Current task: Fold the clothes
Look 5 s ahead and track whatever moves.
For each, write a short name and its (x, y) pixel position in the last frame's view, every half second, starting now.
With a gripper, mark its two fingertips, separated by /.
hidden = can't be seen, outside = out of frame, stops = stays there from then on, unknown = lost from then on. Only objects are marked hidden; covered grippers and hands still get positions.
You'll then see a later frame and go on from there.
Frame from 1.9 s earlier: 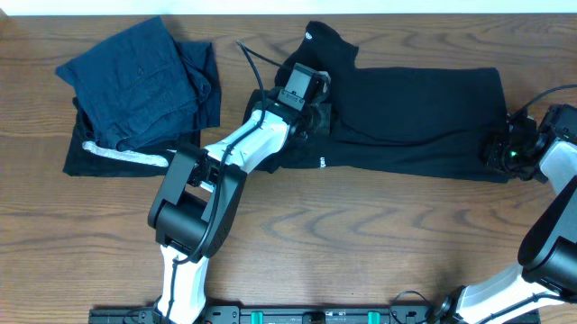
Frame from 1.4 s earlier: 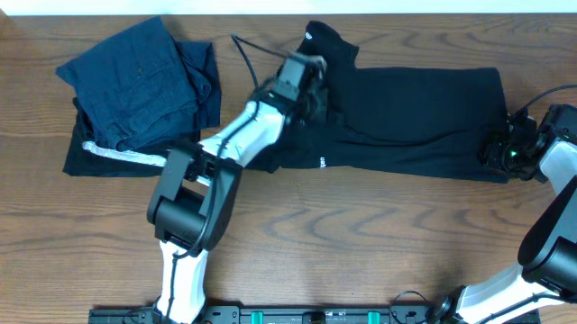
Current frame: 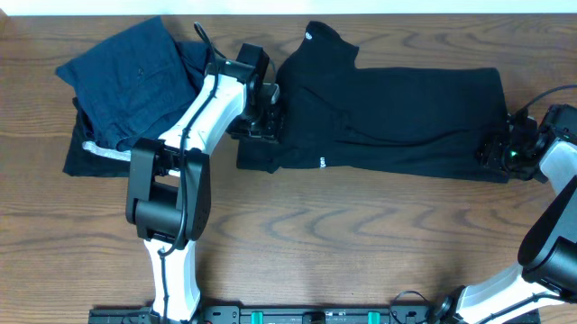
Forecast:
robot's left gripper: (256, 137)/(279, 140) (265, 133)/(287, 137) (276, 134)/(279, 135) (277, 129)/(278, 130) (265, 141)/(280, 142) (270, 142)/(290, 143) (278, 145)/(297, 147) (284, 152)/(290, 153) (282, 144)/(283, 144) (268, 138)/(281, 138) (270, 124)/(286, 125)

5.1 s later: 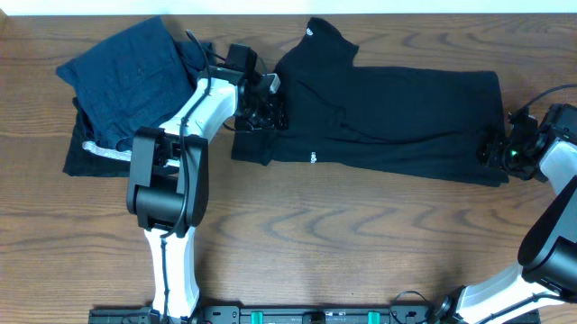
black t-shirt: (374, 115) (374, 115) (375, 115) (375, 114) (371, 109) (372, 109) (373, 110) (374, 112) (374, 112) (362, 125) (358, 130)
robot's left gripper: (272, 125)/(288, 126) (275, 126)/(292, 127) (278, 126)/(289, 127) (281, 128)/(282, 128) (270, 116)/(271, 116) (260, 113)/(270, 113) (257, 106)/(270, 107) (259, 119)/(271, 120) (258, 122)/(271, 121) (250, 170)/(263, 167) (252, 182)/(263, 182)

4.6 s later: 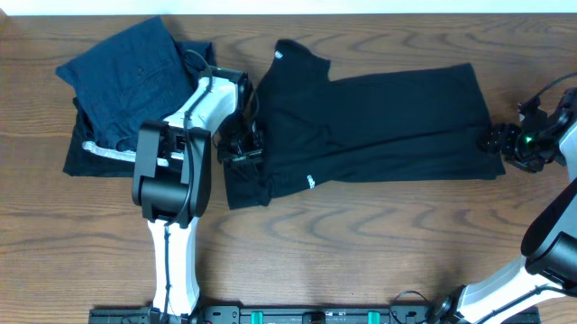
black t-shirt: (359, 129) (358, 130) (357, 132) (362, 138) (368, 143) stops
robot's left gripper: (247, 178)/(261, 176) (255, 177)/(267, 177) (262, 118)/(275, 118) (263, 112)/(276, 113) (277, 67)/(297, 69) (288, 69)/(308, 76) (294, 56)/(313, 65) (276, 55)/(303, 66) (296, 61)/(306, 65) (299, 71)/(301, 72) (298, 70)/(301, 71)
robot's right gripper: (481, 146)/(505, 157) (485, 145)/(485, 145) (476, 152)/(476, 152) (489, 178)/(489, 178) (475, 133)/(490, 139) (472, 109)/(490, 114) (466, 118)/(483, 123) (465, 121)/(482, 125) (465, 121)/(482, 125) (470, 107)/(489, 110) (485, 90)/(505, 92)

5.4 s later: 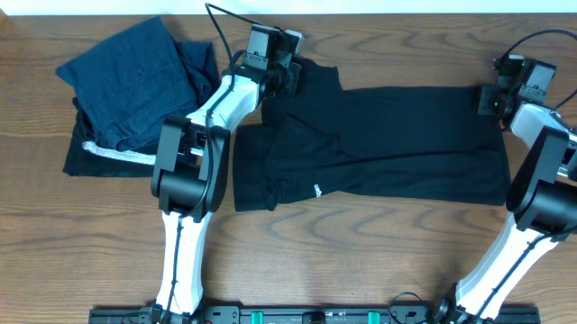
black t-shirt: (368, 143) (368, 143) (367, 143) (366, 149) (364, 161) (365, 164) (365, 167) (365, 167) (371, 168) (371, 168) (373, 161)
robot's left gripper: (298, 70)/(301, 71) (298, 71)/(301, 72) (298, 71)/(299, 71) (289, 80)/(290, 80) (276, 120)/(277, 120) (280, 155)/(281, 156) (264, 163)/(270, 164) (259, 173)/(265, 173) (255, 163)/(260, 164) (272, 138)/(277, 138) (277, 164)/(282, 164)
robot's right gripper: (479, 93)/(500, 94) (474, 89)/(485, 89) (477, 89)/(477, 89) (486, 104)/(486, 104) (496, 141)/(496, 141) (501, 153)/(501, 153) (493, 168)/(493, 168) (494, 172)/(494, 172) (491, 171)/(510, 180) (470, 141)/(485, 150) (409, 158)/(409, 158)

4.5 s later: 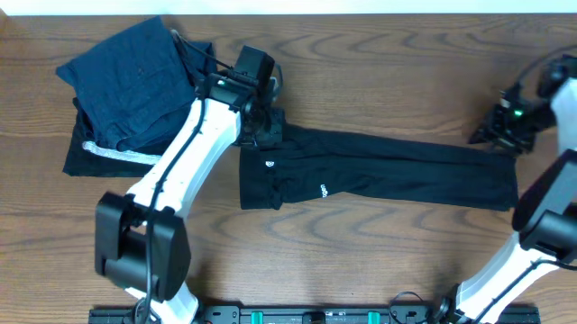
black t-shirt: (371, 168) (373, 161) (375, 154) (376, 147) (374, 143) stops
robot's left gripper: (272, 138)/(277, 138) (277, 164)/(282, 164) (280, 161)/(285, 161) (270, 136)/(275, 136) (263, 125)/(268, 125) (259, 115)/(264, 115) (239, 124)/(247, 123) (235, 125)/(243, 125) (235, 125)/(243, 125) (235, 124)/(243, 124) (260, 118)/(268, 118)
robot's right gripper: (470, 141)/(485, 150) (409, 158)/(409, 158) (382, 169)/(382, 169) (380, 151)/(381, 151) (373, 149)/(383, 148) (361, 114)/(374, 109) (340, 132)/(351, 128) (335, 146)/(343, 145) (324, 158)/(338, 155) (322, 157)/(339, 152) (378, 153)/(384, 152)

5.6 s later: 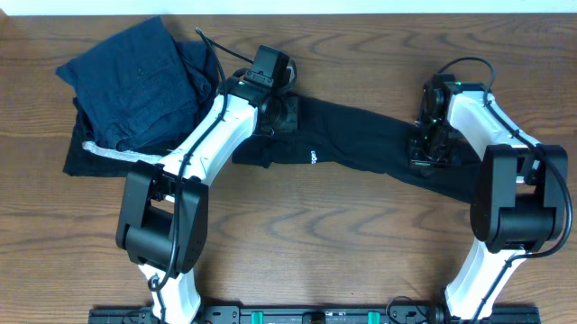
robot's left gripper: (288, 119)/(296, 120) (286, 119)/(295, 119) (285, 118)/(294, 119) (285, 118)/(294, 118) (285, 118)/(294, 118) (281, 117)/(290, 117) (280, 117)/(291, 117) (278, 116)/(293, 117) (277, 118)/(292, 119) (277, 118)/(292, 119) (264, 115)/(281, 116)
robot's right gripper: (423, 175)/(423, 175) (434, 182)/(434, 182) (460, 190)/(460, 190) (452, 157)/(452, 157) (455, 173)/(455, 173) (480, 192)/(480, 192) (491, 183)/(504, 193) (484, 169)/(504, 182) (484, 169)/(501, 180) (485, 170)/(500, 177) (496, 171)/(496, 171)

